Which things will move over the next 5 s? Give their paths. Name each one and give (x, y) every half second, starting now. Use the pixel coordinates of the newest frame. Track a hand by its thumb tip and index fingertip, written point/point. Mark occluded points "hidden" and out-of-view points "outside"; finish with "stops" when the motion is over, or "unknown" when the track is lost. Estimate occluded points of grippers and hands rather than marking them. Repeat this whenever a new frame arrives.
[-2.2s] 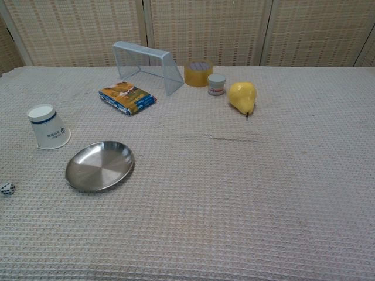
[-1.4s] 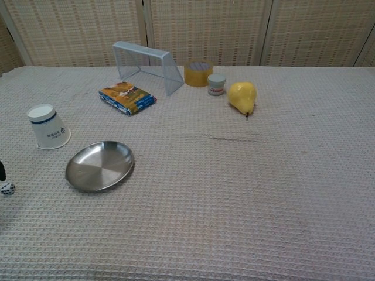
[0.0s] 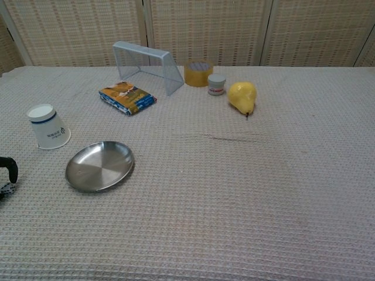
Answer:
white die: (8, 188) (9, 190) (19, 167) (85, 157) (96, 164) (100, 163) stops
white paper cup: (49, 127) (49, 127) (49, 127) (49, 127) (49, 127) (49, 127) (49, 127) (49, 127) (49, 128) (69, 134) (88, 144)
left robot hand: (4, 194)/(13, 182) (5, 194)/(12, 184) (17, 173)/(22, 162) (83, 162)/(87, 152) (90, 166)/(98, 154) (62, 129)/(77, 95) (35, 125)/(53, 82) (41, 127)/(58, 95) (44, 128)/(56, 107) (61, 132)/(73, 111) (77, 142)/(91, 120)

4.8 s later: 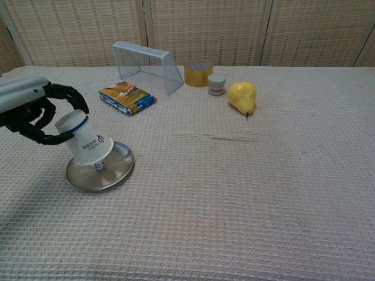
white die: (100, 163) hidden hidden hidden hidden hidden hidden hidden hidden (88, 163) (87, 162)
white paper cup: (85, 138) (91, 153) (80, 145) (84, 151) (81, 148) (88, 159) (79, 143) (87, 157) (79, 146) (78, 140) (28, 137)
round metal plate: (100, 166) (100, 166) (93, 164) (93, 165) (91, 161) (93, 164) (90, 160) (91, 161) (86, 158) stops
left robot hand: (73, 135)/(87, 113) (83, 153)/(97, 131) (73, 148)/(87, 125) (77, 153)/(93, 131) (75, 151)/(89, 130) (84, 160)/(100, 139) (76, 146)/(90, 126) (81, 155)/(96, 137) (75, 146)/(88, 128) (73, 140)/(86, 122) (22, 137)/(35, 117)

